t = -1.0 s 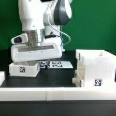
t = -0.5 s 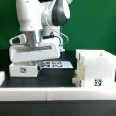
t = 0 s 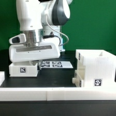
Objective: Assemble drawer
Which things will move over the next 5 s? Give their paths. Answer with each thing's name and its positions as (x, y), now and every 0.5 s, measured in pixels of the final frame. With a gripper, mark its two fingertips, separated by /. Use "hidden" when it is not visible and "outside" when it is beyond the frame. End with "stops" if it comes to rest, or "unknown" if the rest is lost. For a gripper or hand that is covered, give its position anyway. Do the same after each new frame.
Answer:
white drawer with knob: (24, 69) (36, 66) (38, 67) (41, 69) (48, 69) (53, 69) (63, 70) (66, 69) (67, 70) (69, 70) (70, 70)
gripper: (37, 70)/(38, 70) (50, 66)/(51, 66) (50, 66)/(51, 66) (50, 68)/(51, 67) (50, 68)/(51, 67) (51, 68)/(51, 67) (57, 68)/(57, 68) (59, 68)/(58, 67) (61, 68)/(61, 67) (63, 67)/(62, 67) (64, 67)/(64, 67)

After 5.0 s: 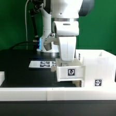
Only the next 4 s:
white drawer with knob: (70, 70) (74, 70) (74, 69) (74, 69) (74, 69) (74, 69) (74, 69) (74, 69) (87, 69)
gripper: (64, 67)/(64, 67) (67, 68)/(66, 67) (67, 66)/(66, 64) (63, 61)/(61, 56) (51, 65)/(50, 58) (49, 68)/(48, 62) (53, 74)/(51, 67) (58, 74)/(55, 67) (73, 73)/(69, 66)

